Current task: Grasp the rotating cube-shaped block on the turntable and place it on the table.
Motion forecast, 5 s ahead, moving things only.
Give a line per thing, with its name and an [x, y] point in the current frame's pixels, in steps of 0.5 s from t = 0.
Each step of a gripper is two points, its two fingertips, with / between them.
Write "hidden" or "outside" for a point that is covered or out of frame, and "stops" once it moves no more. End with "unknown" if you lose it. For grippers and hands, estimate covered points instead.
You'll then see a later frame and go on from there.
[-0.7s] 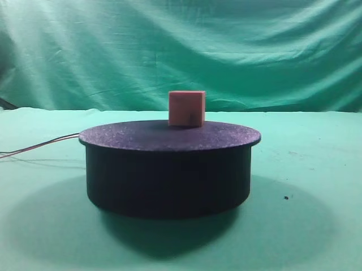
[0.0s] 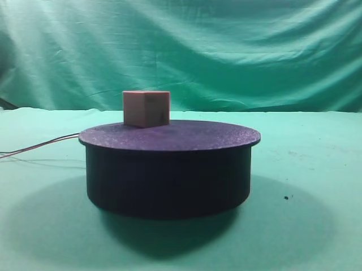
pink cube block: [147, 109] [135, 112] [123, 115] [139, 118] [176, 119] [209, 117] [240, 88] [274, 65] [312, 146] [295, 160] [292, 161]
black robot gripper: outside outside outside outside [271, 53]/[296, 59] [204, 44]/[279, 72] [209, 46]/[277, 65] [253, 64]/[289, 60] [290, 139]/[327, 136] [320, 58]/[349, 61] outside

